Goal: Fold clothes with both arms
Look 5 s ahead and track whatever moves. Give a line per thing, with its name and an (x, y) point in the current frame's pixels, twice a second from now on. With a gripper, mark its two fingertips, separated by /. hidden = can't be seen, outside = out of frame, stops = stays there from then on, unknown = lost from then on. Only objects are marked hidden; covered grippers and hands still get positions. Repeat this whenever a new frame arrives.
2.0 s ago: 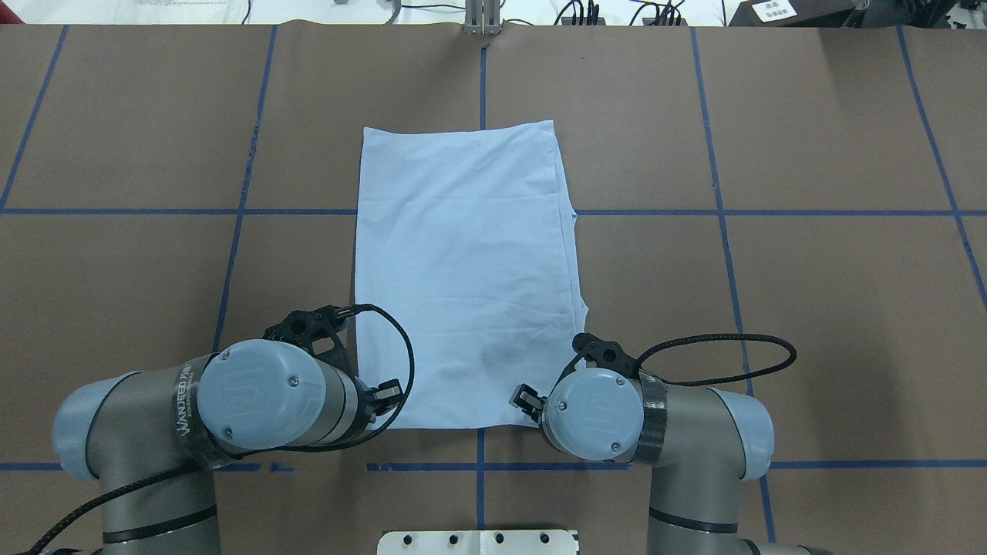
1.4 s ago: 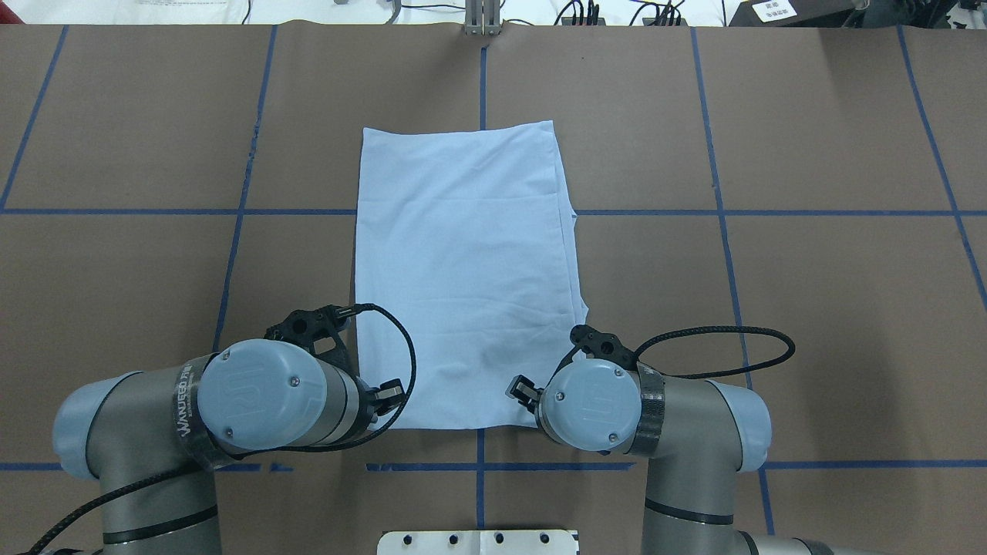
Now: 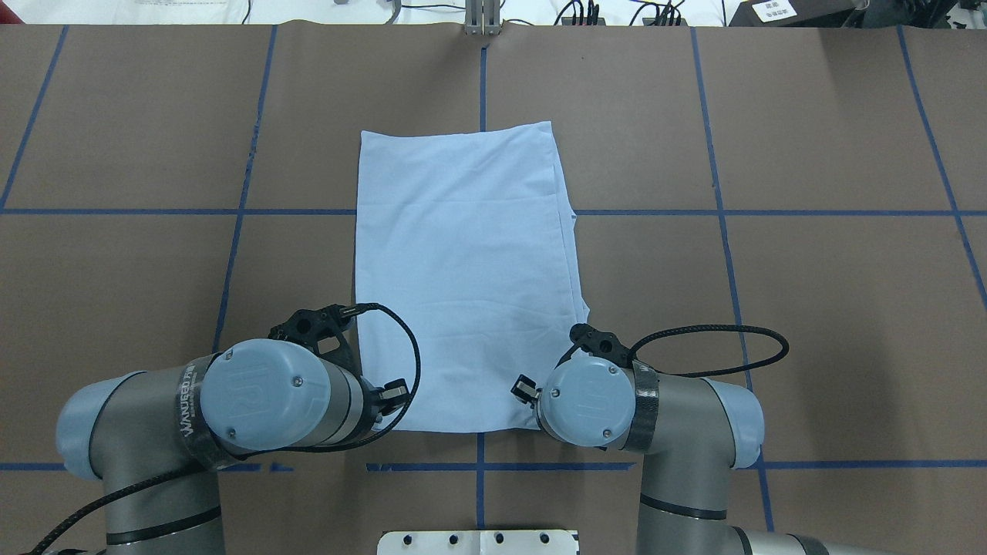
light blue shirt: (467, 282) (467, 283) (467, 284) (467, 296) (467, 340) (468, 352) (469, 325) (470, 307) (470, 291) (469, 277) (468, 262)
robot's left gripper: (376, 413)/(377, 412) (378, 413)/(379, 412) (380, 412)/(381, 412) (380, 416)/(381, 416) (373, 487)/(374, 486) (370, 472)/(371, 471) (373, 377)/(375, 377) (374, 311)/(375, 311) (372, 275)/(373, 275) (375, 249)/(376, 248) (356, 176)/(362, 175)
robot's right gripper: (538, 406)/(571, 426) (546, 408)/(554, 413) (541, 399)/(544, 401) (540, 411)/(543, 412) (535, 473)/(538, 475) (547, 449)/(551, 451) (551, 377)/(554, 378) (545, 310)/(547, 312) (530, 257)/(532, 259) (526, 239)/(528, 240) (520, 180)/(530, 189)

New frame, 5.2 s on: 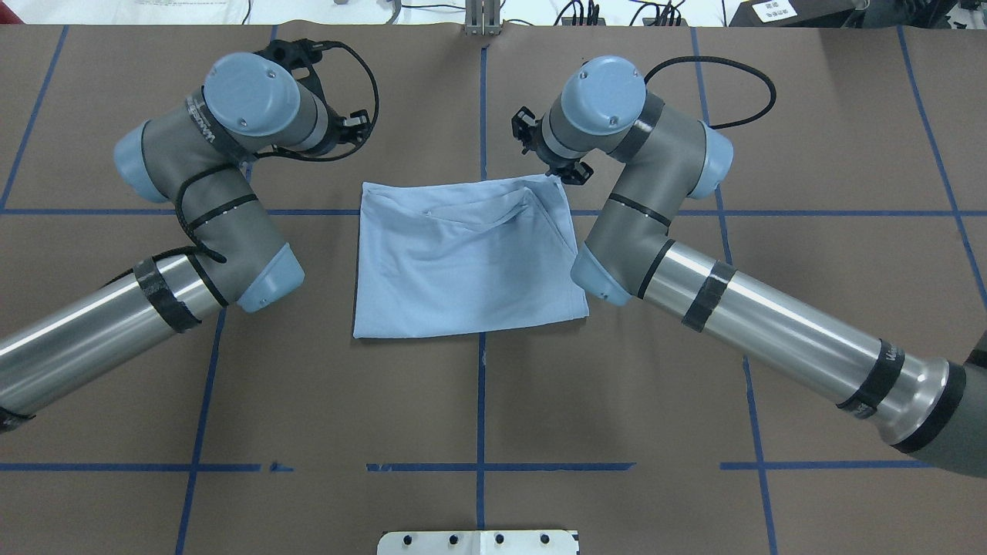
robot's left gripper: (331, 149)/(356, 142) (287, 106)/(342, 96) (173, 47)/(232, 52) outside/(12, 48) outside outside outside outside outside outside outside
robot's right gripper: (528, 154)/(546, 171) (543, 114)/(585, 148) (676, 86)/(729, 103) (944, 102)/outside outside outside outside outside outside outside outside

